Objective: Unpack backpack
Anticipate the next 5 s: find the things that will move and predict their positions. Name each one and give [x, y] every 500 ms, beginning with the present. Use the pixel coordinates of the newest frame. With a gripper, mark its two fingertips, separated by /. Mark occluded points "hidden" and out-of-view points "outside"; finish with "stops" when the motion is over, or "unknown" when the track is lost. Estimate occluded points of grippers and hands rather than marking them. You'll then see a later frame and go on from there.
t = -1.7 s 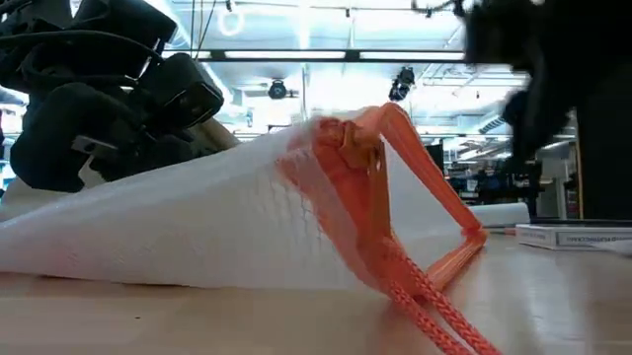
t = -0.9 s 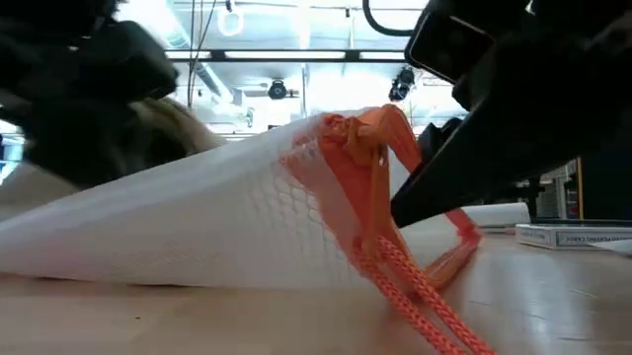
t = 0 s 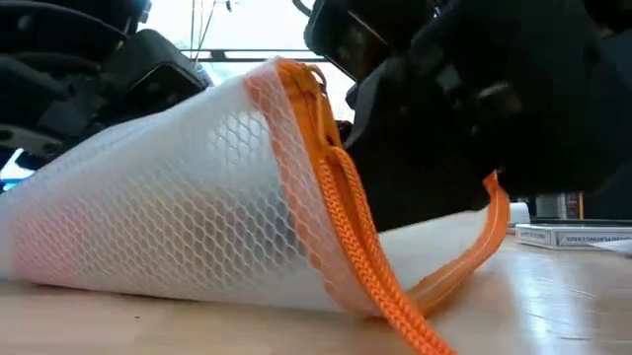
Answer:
white mesh pouch with orange zipper: [252, 202] [248, 205] [244, 208] [265, 202] [298, 210] [323, 211] [333, 211] [340, 230] [345, 247] [342, 247] [344, 242]
orange yarn ball: [173, 242] [175, 244] [177, 246] [272, 237] [300, 240] [422, 188] [563, 197] [617, 230] [626, 234] stops
left gripper: [128, 232]/[163, 225] [91, 234]/[130, 226] [54, 236]/[97, 228] [84, 276]/[130, 260] [157, 276]/[180, 266] [182, 277]/[197, 268] [179, 279]/[193, 269] [168, 273]/[185, 265] [166, 260]/[185, 254] [187, 246]/[205, 239] [206, 247]/[223, 240]
right gripper: [272, 251]/[262, 229] [243, 254]/[233, 230] [214, 257]/[204, 231] [252, 219]/[255, 202] [287, 260]/[277, 227] [440, 221]/[378, 175] [593, 215]/[515, 204] [589, 216]/[549, 220] [533, 204]/[522, 198] [504, 227]/[493, 218] [463, 237]/[448, 225]

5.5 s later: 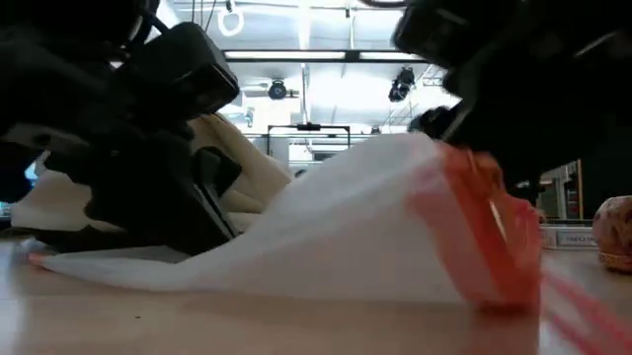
white mesh pouch with orange zipper: [351, 235] [360, 212] [360, 208] [362, 202] [359, 204] [349, 242] [339, 289] [331, 291] stops
pink USB wall charger: hidden hidden [311, 235] [315, 232] [352, 227] [434, 130] [499, 38] [446, 183] [437, 196] [429, 209] [423, 219]
left gripper: [222, 258]/[242, 251] [235, 254]/[253, 247] [247, 236]/[265, 230] [249, 232]/[268, 226] [234, 248]/[253, 241] [225, 262]/[243, 254] [224, 261]/[241, 252] [225, 216]/[238, 207] [243, 167]/[255, 159] [262, 118]/[272, 111] [270, 78]/[279, 71]
right gripper: [415, 237]/[393, 222] [338, 258]/[316, 232] [324, 260]/[305, 230] [326, 260]/[310, 229] [372, 242]/[352, 219] [461, 141]/[435, 121] [525, 54]/[500, 37] [449, 189]/[440, 181] [429, 175]/[419, 166] [409, 160]/[398, 152] [384, 139]/[373, 131]

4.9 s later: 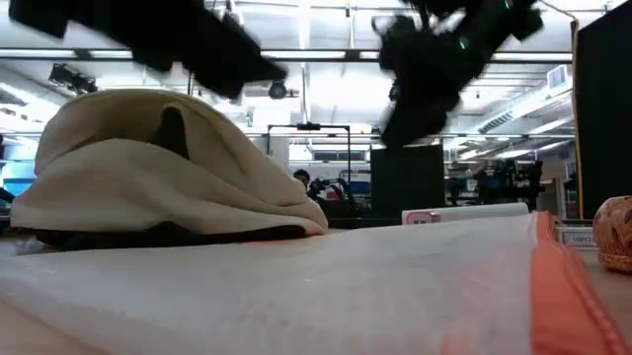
left gripper: [276, 79]/[285, 72] [243, 73]/[251, 66] [211, 74]/[219, 67] [209, 75]/[217, 68] [213, 88]/[221, 82] [218, 105]/[226, 99] [220, 92]/[228, 86] [220, 88]/[227, 82] [220, 87]/[228, 81] [222, 90]/[229, 84] [224, 94]/[231, 88]
right gripper: [393, 148]/[381, 141] [350, 104]/[341, 92] [314, 70]/[307, 54] [312, 74]/[306, 59] [315, 85]/[308, 72] [320, 101]/[311, 89] [338, 112]/[327, 97] [378, 128]/[364, 110] [407, 154]/[392, 136] [421, 197]/[408, 183] [421, 217]/[412, 206]

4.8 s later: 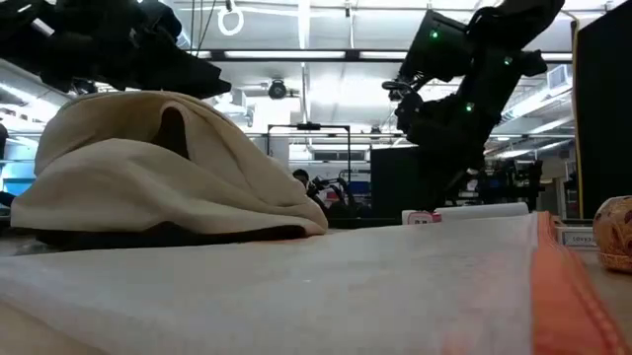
white mesh pouch with orange zipper: [331, 291] [331, 291] [331, 291] [331, 291] [331, 291] [331, 291] [331, 291] [330, 292] [329, 294] [329, 294] [362, 292]
pink USB wall charger: [423, 219] [423, 219] [431, 219] [428, 219] [420, 212] [494, 146] [580, 216] [591, 223] [577, 210] [546, 211] [544, 208]
beige backpack: [166, 172] [166, 172] [166, 172] [166, 172] [166, 172] [166, 172] [166, 172] [166, 172] [166, 172] [166, 176] [176, 184]
white playing card box: [578, 237] [578, 237] [578, 237] [578, 237] [578, 237] [578, 237] hidden hidden [595, 239] [598, 239] [608, 239]
left gripper: [223, 93]/[231, 87] [224, 96]/[232, 90] [226, 105]/[234, 99] [226, 105]/[234, 99] [226, 105]/[234, 99] [226, 105]/[234, 99] [227, 101]/[235, 95] [222, 91]/[230, 85] [203, 89]/[221, 86] [138, 120]/[205, 134] [199, 227]/[276, 218]
right gripper: [427, 214]/[415, 202] [413, 221]/[409, 211] [416, 226]/[421, 216] [436, 226]/[431, 216] [425, 220]/[420, 209] [503, 137]/[483, 124] [609, 209]/[549, 201] [617, 224]/[567, 215] [595, 217]/[565, 205] [559, 218]/[538, 205] [557, 217]/[536, 203]

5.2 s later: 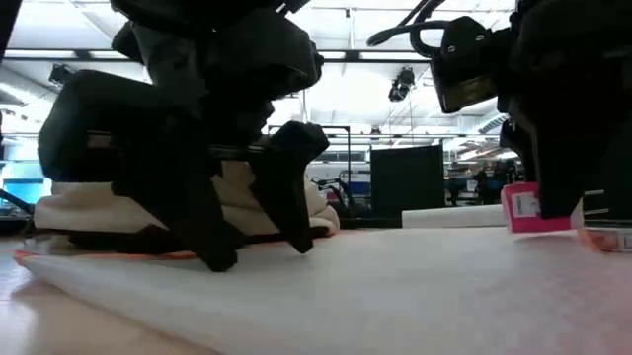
white mesh pouch with orange zipper: [375, 292] [362, 292] [291, 291] [288, 291] [288, 291] [271, 283] [261, 276] [255, 269] [255, 264] [260, 265] [272, 269]
pink USB wall charger: [543, 207] [539, 206] [537, 195] [554, 159] [605, 229] [478, 237] [431, 230] [415, 224] [390, 222] [385, 221] [393, 220]
white playing card box: [612, 240] [609, 239] [595, 237] [591, 237] hidden [591, 237] stops
left gripper: [223, 269]/[304, 251] [267, 256]/[293, 252] [244, 226]/[258, 225] [207, 145]/[238, 155] [192, 211]/[305, 210] [234, 290]/[328, 252] [267, 262]/[333, 231] [294, 210]/[335, 197] [322, 217]/[342, 213] [319, 248]/[334, 242] [333, 262]/[350, 254]
right gripper: [556, 217]/[535, 202] [551, 217]/[531, 202] [552, 204]/[525, 189] [592, 159]/[523, 144] [629, 226]/[573, 211] [491, 244]/[466, 225] [443, 241]/[425, 220] [426, 236]/[411, 215] [399, 234]/[390, 214] [392, 233]/[386, 212] [401, 232]/[393, 211]

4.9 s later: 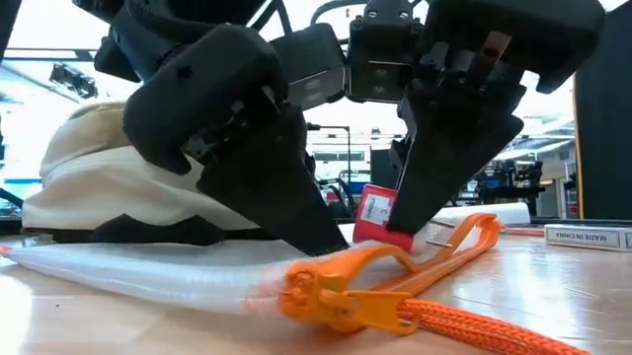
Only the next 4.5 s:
white mesh pouch with orange zipper: [272, 269] [276, 268] [261, 265] [239, 262] [235, 258] [234, 250] [229, 244] [224, 240] stops
pink USB wall charger: [392, 220] [397, 221] [492, 196] [471, 229] [377, 232] [337, 228] [323, 227] stops
beige backpack: [175, 177] [175, 177] [175, 177] [172, 170] [170, 171] [167, 176] [164, 175] [158, 173] [155, 169] [154, 168]
left gripper: [331, 261]/[349, 253] [341, 264]/[356, 256] [325, 258]/[339, 252] [298, 226]/[309, 222] [290, 184]/[300, 178] [273, 206]/[284, 199] [236, 254]/[251, 244] [202, 254]/[221, 239] [182, 243]/[198, 230] [176, 256]/[190, 247]
right gripper: [400, 232]/[392, 211] [405, 232]/[396, 212] [516, 201]/[470, 184] [493, 237]/[453, 217] [387, 241]/[373, 221] [343, 237]/[338, 219] [327, 235]/[325, 218] stops

